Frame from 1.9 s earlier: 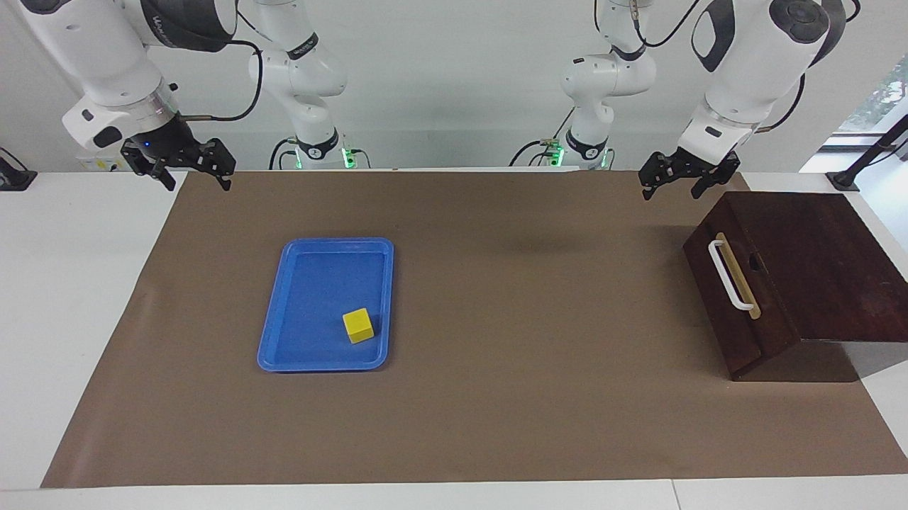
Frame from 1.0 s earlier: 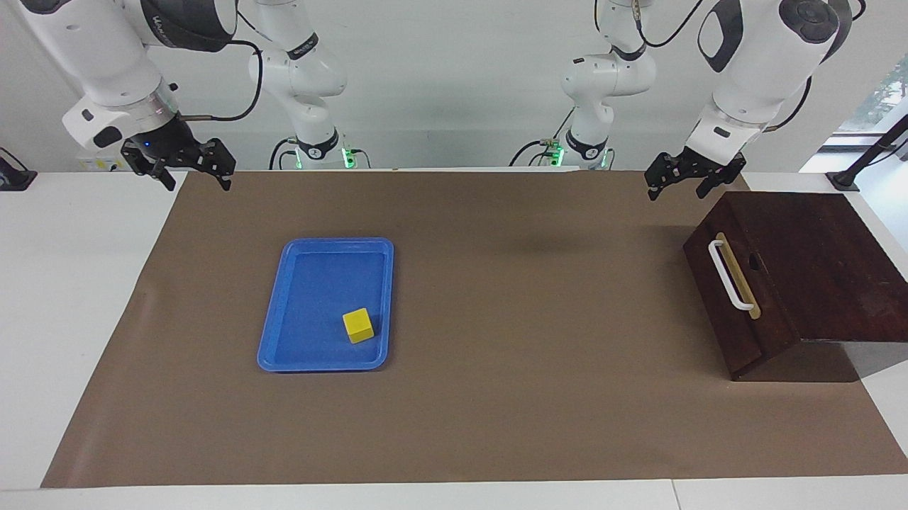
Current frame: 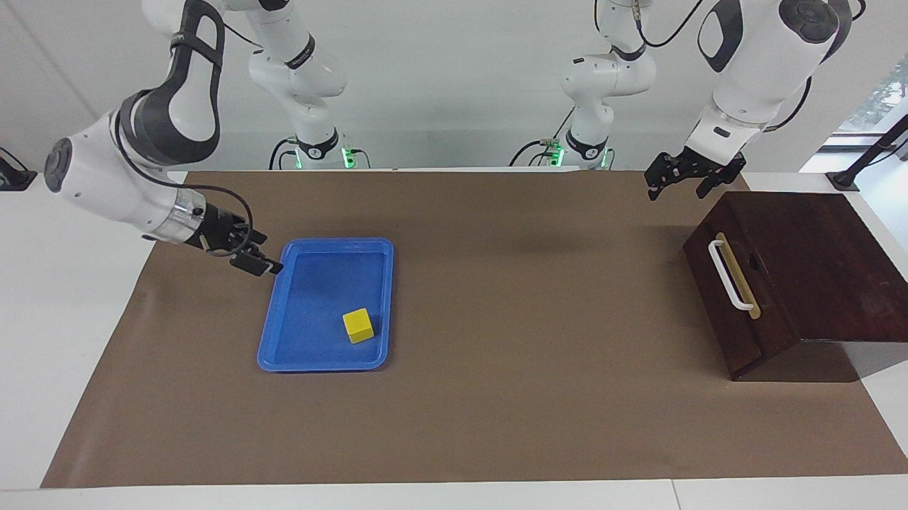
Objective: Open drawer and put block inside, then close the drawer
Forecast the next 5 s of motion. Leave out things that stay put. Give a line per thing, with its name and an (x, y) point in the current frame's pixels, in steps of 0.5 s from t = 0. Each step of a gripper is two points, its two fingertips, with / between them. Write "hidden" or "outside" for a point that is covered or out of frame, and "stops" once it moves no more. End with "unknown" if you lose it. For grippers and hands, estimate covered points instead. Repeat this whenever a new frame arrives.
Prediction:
yellow block: (357, 326) (357, 326) (357, 326) (357, 326) (357, 326) (357, 326) (357, 326) (357, 326) (355, 321) (352, 294) (368, 270)
wooden drawer with white handle: (780, 281) (780, 281) (780, 281) (780, 281) (780, 281) (780, 281) (759, 281) (735, 281) (726, 281) stops
robot's left gripper: (654, 197)/(698, 195) (670, 215)/(717, 209) (689, 262)/(737, 255) (696, 283)/(743, 277) (694, 284)/(741, 278) (687, 284)/(732, 279) (668, 285)/(714, 283) (628, 285)/(673, 286) (628, 284)/(673, 285) (628, 273)/(677, 272) (590, 254)/(627, 236)
robot's right gripper: (281, 257)/(292, 286) (312, 298)/(320, 333) (334, 320)/(341, 357) (339, 312)/(349, 347) (343, 310)/(355, 344) (346, 310)/(358, 342) (348, 312)/(358, 339) (349, 314)/(358, 338) (346, 321)/(352, 341) (334, 304)/(337, 326) (360, 250)/(363, 274)

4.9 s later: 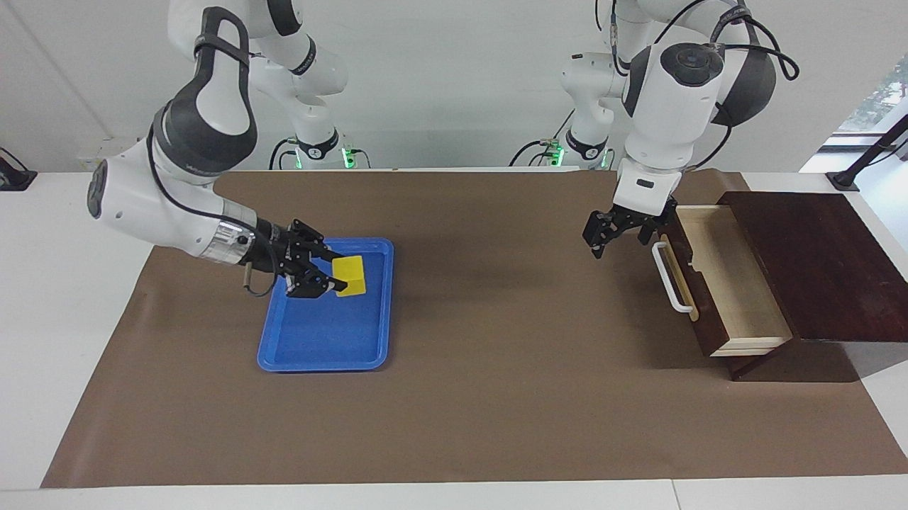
yellow block: (349, 275) (413, 259) (457, 261) (496, 264) (503, 261) (504, 261) (504, 261) (504, 262) (504, 262) (509, 260) (612, 264)
robot's left gripper: (605, 256)/(650, 246) (564, 249)/(582, 218) (551, 268)/(545, 230) (543, 282)/(530, 244) (524, 276)/(512, 239) (515, 277)/(505, 242) (521, 278)/(511, 246) (519, 275)/(512, 253) (518, 275)/(512, 253) (523, 274)/(519, 251) (619, 277)/(611, 254)
robot's right gripper: (338, 268)/(340, 291) (432, 244)/(436, 267) (483, 250)/(487, 272) (492, 251)/(495, 273) (498, 247)/(502, 270) (498, 248)/(501, 270) (498, 248)/(501, 270) (497, 249)/(501, 271) (497, 247)/(501, 272) (477, 247)/(478, 288) (332, 267)/(332, 306)

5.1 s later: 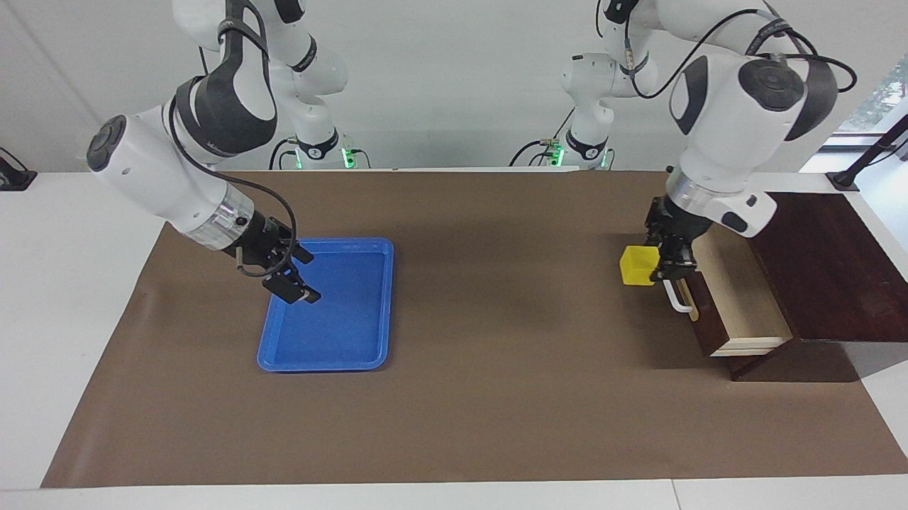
yellow block: (640, 265) (693, 268) (723, 269) (716, 267) (712, 269) (713, 273) (714, 273) (714, 273) (715, 273) (720, 273) (724, 273)
robot's left gripper: (651, 278)/(643, 254) (739, 284)/(729, 261) (742, 282)/(731, 259) (730, 278)/(720, 257) (724, 281)/(714, 260) (731, 284)/(714, 255) (732, 282)/(712, 247) (654, 280)/(642, 243) (672, 280)/(658, 245) (695, 282)/(680, 247) (711, 281)/(697, 247)
robot's right gripper: (312, 263)/(318, 298) (228, 234)/(261, 249) (174, 196)/(226, 197) (164, 166)/(220, 165) (183, 195)/(233, 194) stops

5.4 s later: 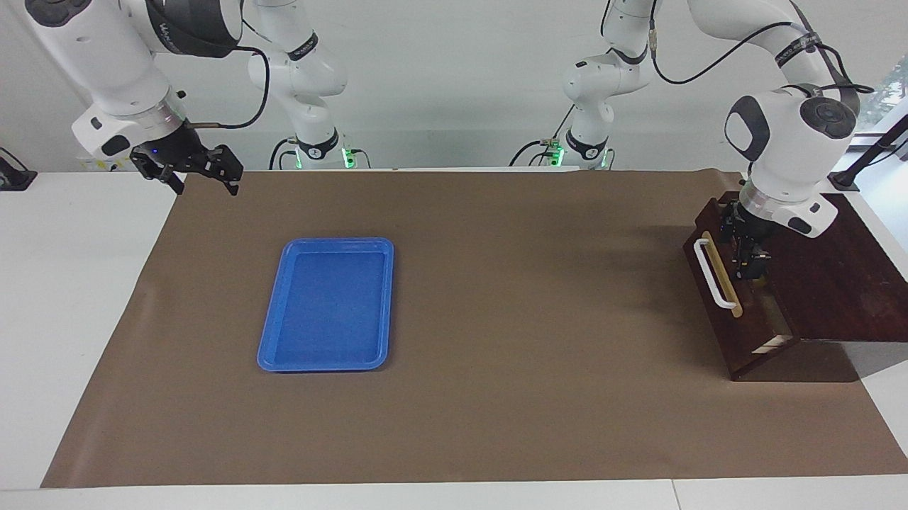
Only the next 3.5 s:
robot's left gripper: (735, 278)/(722, 244) (750, 275)/(738, 240) (745, 273)/(735, 239) (708, 261)/(708, 227) (686, 237)/(708, 212) (676, 208)/(715, 196) (665, 206)/(705, 196) (658, 196)/(702, 193)

